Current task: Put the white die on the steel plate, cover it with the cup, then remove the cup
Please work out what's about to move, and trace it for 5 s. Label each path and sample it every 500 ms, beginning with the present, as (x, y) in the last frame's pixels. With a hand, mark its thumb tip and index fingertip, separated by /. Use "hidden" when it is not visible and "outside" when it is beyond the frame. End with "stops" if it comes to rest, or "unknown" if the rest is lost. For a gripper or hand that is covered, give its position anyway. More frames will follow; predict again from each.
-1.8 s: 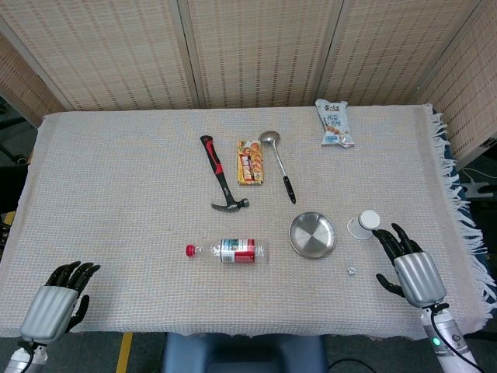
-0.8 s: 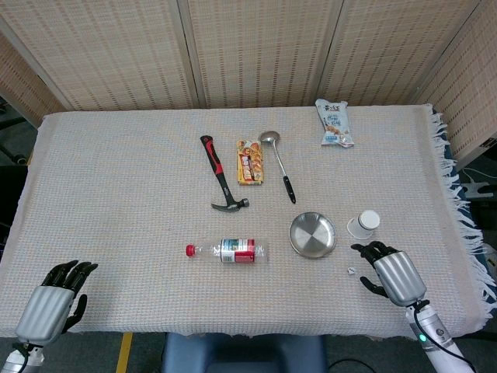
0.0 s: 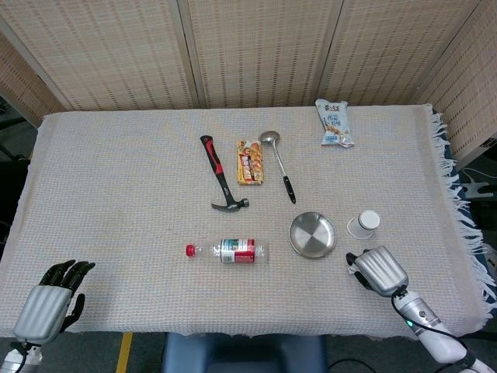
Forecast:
white die: (351, 271) (351, 271) (351, 271) (351, 271) (350, 272) (350, 272) (350, 272) (343, 257) (332, 237) (318, 243) (318, 243)
right robot hand: (356, 274)/(350, 264) (360, 277)/(353, 264) (363, 280)/(355, 264) (362, 281)/(354, 265) (357, 280)/(349, 265) (355, 279)/(348, 266) (354, 277)/(349, 267) (347, 260)/(343, 252) (335, 242)/(332, 232) (328, 242)/(325, 227) (353, 236)/(345, 196)

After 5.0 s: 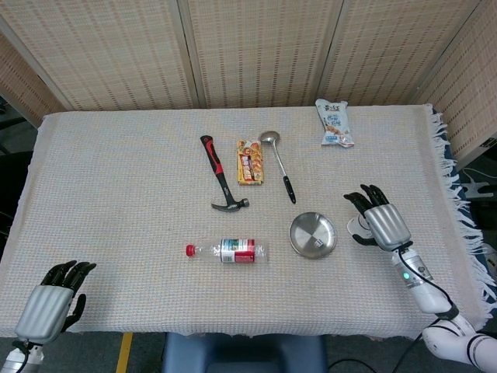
white paper cup: (363, 225) (363, 225) (363, 227) (359, 228) (336, 230) (325, 235) (321, 233) (316, 228) (313, 228) (311, 228) (315, 225)
right robot hand: (353, 236)/(345, 196) (364, 239)/(357, 204) (363, 238)/(360, 211) (358, 238)/(357, 217) (337, 239)/(335, 218) (326, 244)/(323, 222) (320, 242)/(317, 221) (313, 237)/(310, 218) (310, 237)/(308, 217) (308, 237)/(306, 218) (312, 234)/(310, 215)

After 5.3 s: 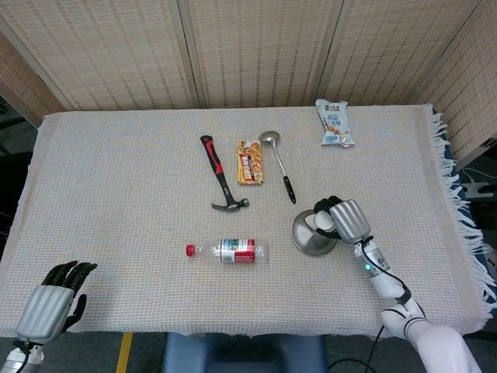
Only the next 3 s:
white paper cup: (320, 222) (301, 236) (326, 221) (355, 235) (364, 236) (361, 232) (360, 233)
right robot hand: (317, 231)/(315, 211) (300, 244)/(298, 224) (322, 231)/(321, 211) (351, 244)/(350, 225) (361, 246)/(360, 222) (365, 251)/(362, 209) (367, 267)/(364, 219)

